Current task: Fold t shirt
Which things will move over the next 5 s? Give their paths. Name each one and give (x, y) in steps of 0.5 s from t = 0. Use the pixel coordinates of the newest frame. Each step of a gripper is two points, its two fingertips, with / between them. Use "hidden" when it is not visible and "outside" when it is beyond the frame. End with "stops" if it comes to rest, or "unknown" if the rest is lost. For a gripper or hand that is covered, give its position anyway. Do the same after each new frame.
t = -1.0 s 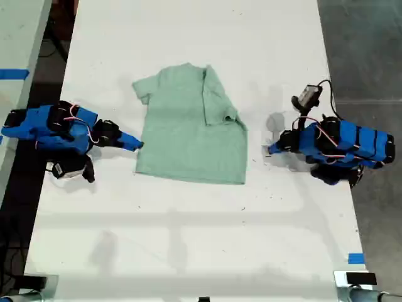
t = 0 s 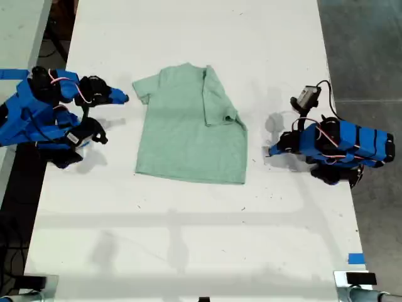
robot's left gripper: (129, 106)/(129, 106) (130, 80)/(141, 79) (136, 85)/(142, 84) (138, 79)/(138, 79) (182, 88)/(182, 88) (194, 107)/(204, 108) (137, 73)/(137, 73) (139, 137)/(139, 137) stops

